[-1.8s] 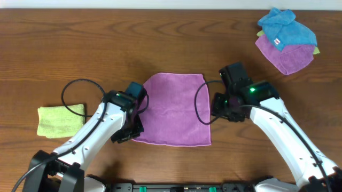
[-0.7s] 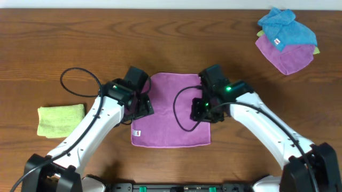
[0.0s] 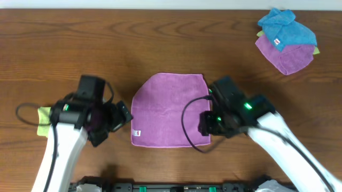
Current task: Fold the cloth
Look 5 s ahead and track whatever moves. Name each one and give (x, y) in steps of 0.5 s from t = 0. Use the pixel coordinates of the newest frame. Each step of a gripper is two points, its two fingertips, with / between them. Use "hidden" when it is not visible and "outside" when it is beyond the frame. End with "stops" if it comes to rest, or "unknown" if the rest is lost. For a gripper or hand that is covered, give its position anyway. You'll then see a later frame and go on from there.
purple cloth: (172, 111) (172, 111) (172, 111) (172, 111) (172, 111) (172, 111) (172, 111) (172, 111) (172, 111) (170, 116) (176, 121)
robot's left gripper: (108, 135)/(130, 118) (122, 154)/(139, 137) (125, 152)/(141, 138) (125, 144)/(141, 129) (127, 144)/(140, 130) (130, 141)/(142, 129) (134, 140)/(141, 132) (136, 142)/(138, 140) (138, 142)/(138, 141) (139, 150)/(139, 149) (139, 144)/(139, 144)
robot's right gripper: (199, 129)/(214, 129) (210, 147)/(223, 148) (201, 147)/(215, 151) (203, 143)/(215, 148) (205, 140)/(217, 145) (202, 134)/(213, 140) (199, 133)/(209, 138) (200, 134)/(205, 137) (203, 138)/(203, 138) (199, 143)/(199, 143) (210, 153)/(210, 153)

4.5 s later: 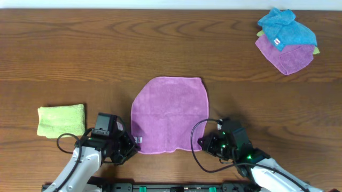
purple cloth: (170, 116) (176, 121) (176, 119) (176, 116) (177, 107) (178, 104) (180, 102) (182, 99) stops
robot's left gripper: (139, 150)/(139, 149) (139, 144)/(139, 144) (138, 151)/(138, 150) (138, 130)/(138, 130) (137, 117)/(137, 117) (139, 105)/(139, 104) (141, 92)/(141, 91) (145, 91)/(146, 90) (148, 90)/(148, 90) (146, 88)/(146, 88) (143, 90)/(148, 86)
robot's right gripper: (199, 143)/(199, 143) (210, 153)/(210, 153) (210, 143)/(210, 143) (213, 134)/(213, 134) (212, 119)/(212, 119) (216, 106)/(216, 106) (213, 98)/(213, 98) (220, 89)/(220, 89) (219, 83)/(219, 83) (220, 81)/(220, 81) (216, 77)/(227, 81)

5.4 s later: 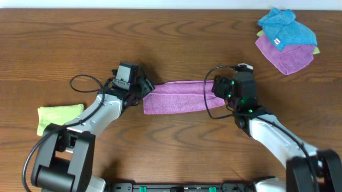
purple cloth: (183, 97) (183, 97) (183, 97) (183, 97) (183, 97) (183, 97) (182, 97) (182, 97) (180, 98) (178, 98) (174, 98)
robot's left gripper: (138, 92)/(152, 82) (134, 98)/(154, 88) (138, 97)/(156, 93) (148, 89)/(149, 89) (151, 92)/(151, 92) (150, 97)/(151, 97) stops
robot's right gripper: (216, 77)/(230, 83) (217, 97)/(230, 109) (214, 99)/(227, 112) (214, 100)/(226, 113) (216, 99)/(227, 112) (214, 97)/(226, 110) (213, 92)/(221, 101) (215, 97)/(215, 97) (213, 90)/(213, 90) (201, 94)/(201, 94) (198, 85)/(198, 85)

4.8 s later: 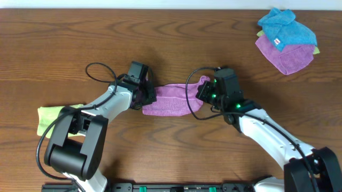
purple cloth: (176, 98) (172, 99) (169, 99) (165, 100) (161, 100) (159, 100) (157, 100) (153, 100) stops
robot's left gripper: (150, 98)/(151, 98) (150, 98)/(151, 98) (148, 93)/(148, 93) (137, 96)/(138, 96) (123, 100)/(124, 100) (115, 101)/(115, 101) (115, 102)/(115, 101) (115, 102)/(115, 102) (115, 103)/(115, 102) (115, 102)/(115, 102) (113, 105)/(119, 103)
robot's right gripper: (199, 87)/(199, 87) (191, 88)/(191, 88) (186, 89)/(186, 89) (178, 90)/(178, 90) (159, 87)/(159, 87) (151, 98)/(151, 98) (147, 96)/(147, 96) (142, 98)/(142, 98) (128, 99)/(140, 98) (123, 104)/(144, 101) (174, 97)/(198, 91)

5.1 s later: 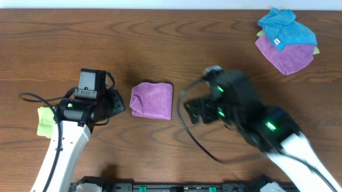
robot's left gripper: (112, 106)/(122, 102) (112, 110)/(134, 99) (115, 124)/(135, 110) (108, 144)/(125, 128) (125, 141)/(136, 126) (122, 128)/(132, 112) (125, 123)/(133, 106) (132, 117)/(140, 101) (133, 115)/(142, 99) (137, 112)/(142, 103) (138, 110)/(138, 110)
robot's right gripper: (189, 107)/(216, 98) (245, 147)/(277, 141) (271, 163)/(299, 161) (280, 157)/(310, 160) stops

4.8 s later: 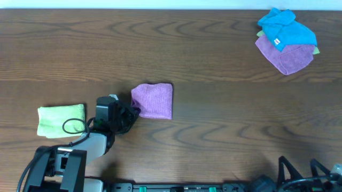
purple cloth: (152, 101) (156, 100) (154, 99) (127, 99) (104, 100) (99, 104) (94, 105) (76, 108) (72, 102) (74, 106) (77, 111)
robot's left gripper: (138, 110)/(139, 110) (140, 107)/(140, 106) (137, 100)/(137, 99) (112, 99)/(112, 99) (96, 90)/(96, 89) (87, 100)/(87, 100) (85, 102)/(85, 101) (69, 106)/(69, 106) (60, 98)/(60, 98) (55, 96)/(55, 95) (68, 115)/(68, 115)

